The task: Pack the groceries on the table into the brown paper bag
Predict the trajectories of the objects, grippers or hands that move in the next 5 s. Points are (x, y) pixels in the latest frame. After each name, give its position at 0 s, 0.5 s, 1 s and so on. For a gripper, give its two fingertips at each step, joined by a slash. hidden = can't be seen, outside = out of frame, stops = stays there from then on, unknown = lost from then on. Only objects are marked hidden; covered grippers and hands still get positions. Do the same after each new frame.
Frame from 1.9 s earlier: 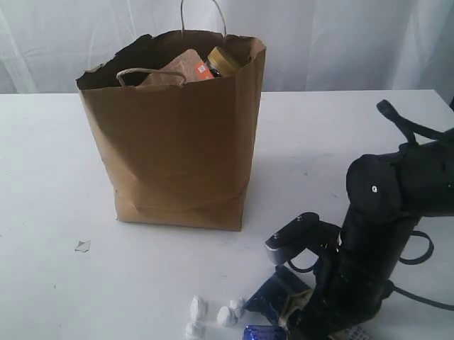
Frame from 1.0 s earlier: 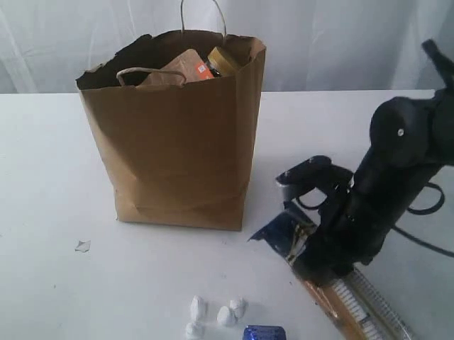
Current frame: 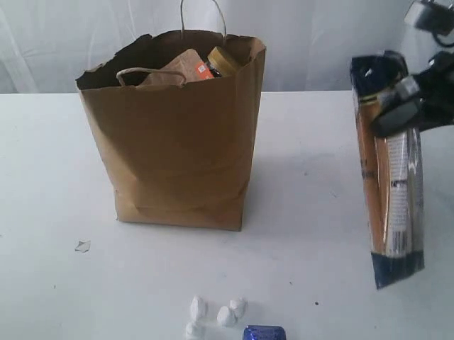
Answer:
spaghetti packet: (389, 169) (308, 117) (227, 66) (160, 27) (157, 47) (147, 64) (145, 67) (145, 69) (147, 76) (148, 76) (149, 69)
robot's right gripper: (374, 128)/(392, 130) outside outside outside outside (133, 27)/(153, 19) (128, 34)/(147, 26) (128, 39)/(146, 33) (127, 65)/(155, 53) (129, 45)/(158, 33) (142, 18)/(173, 2)

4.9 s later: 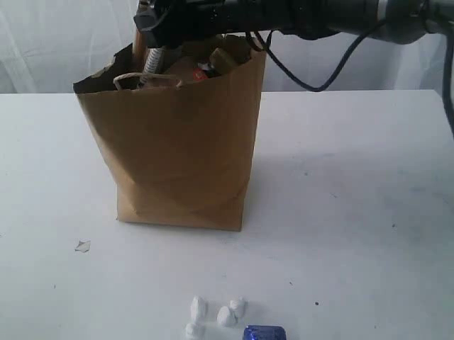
robot's right gripper: (141, 24)/(172, 7) (146, 2)/outside outside (157, 51)/(188, 33) (158, 45)/(201, 20) outside (215, 70)/(267, 49) (251, 229)/(309, 228) (264, 327)/(323, 308) (229, 325)/(285, 308) outside

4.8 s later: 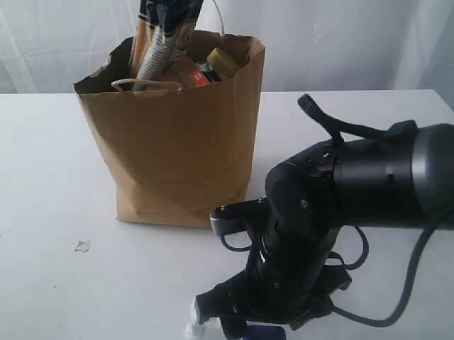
spaghetti packet: (152, 74) (152, 74) (152, 74) (152, 74) (152, 74) (152, 74) (152, 74) (152, 74) (154, 73) (162, 73) (180, 75)
blue and white carton: (265, 336) hidden hidden (302, 338) (306, 320) (326, 236) (345, 152) hidden hidden (226, 29) (213, 33)
robot's right gripper: (232, 338)/(288, 323) outside outside/(296, 337) (279, 339)/(316, 323) (285, 298)/(321, 285) (309, 259)/(346, 249) (330, 112)/(373, 106) outside outside outside (210, 1)/(243, 8)

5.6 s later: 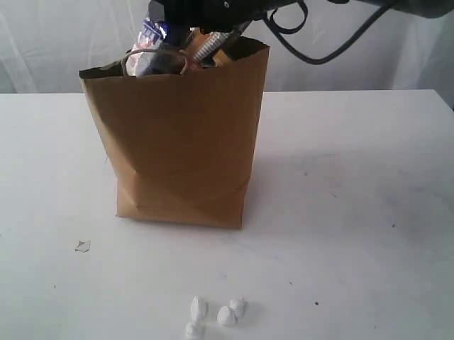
blue and white carton: (157, 48) (148, 52) (147, 65) (152, 68) (154, 62) stops
robot's right gripper: (151, 15)/(184, 21) (138, 29)/(170, 30) (130, 55)/(168, 54) (129, 59)/(178, 53) (132, 30)/(182, 23) (239, 9)/outside outside (338, 187)/(338, 187) (238, 268)/(238, 267) (213, 328)/(221, 291) (226, 319)/(229, 297)

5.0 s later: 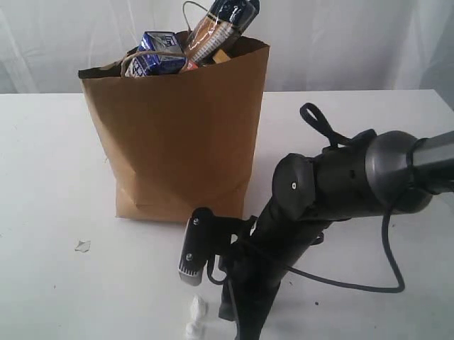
small white lump: hidden (213, 312) (142, 160) hidden hidden hidden hidden hidden hidden hidden hidden
robot's right gripper: (226, 319)/(229, 297) (224, 302)/(225, 295) (132, 201)/(136, 193) outside (189, 15)/(195, 13) (199, 21)/(222, 17) outside (350, 6)/(351, 6) (409, 92)/(409, 92) (329, 132)/(329, 132) (330, 220)/(330, 220)

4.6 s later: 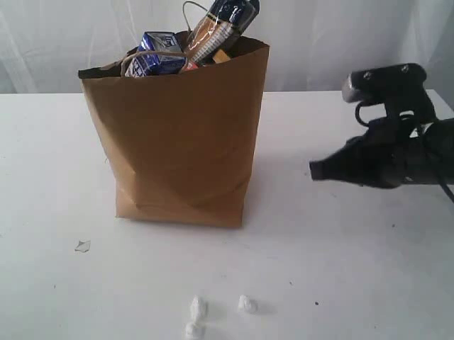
small white lump: (248, 305) (248, 305) (248, 305) hidden hidden hidden (230, 293) (149, 186) hidden hidden hidden
robot's right gripper: (336, 164)/(336, 164) (312, 239)/(312, 239) (252, 297)/(259, 276) (245, 314)/(254, 289) (242, 310)/(249, 289) (243, 303)/(244, 301) (250, 308)/(251, 306) (143, 179)/(144, 177) outside outside (190, 37)/(191, 37)

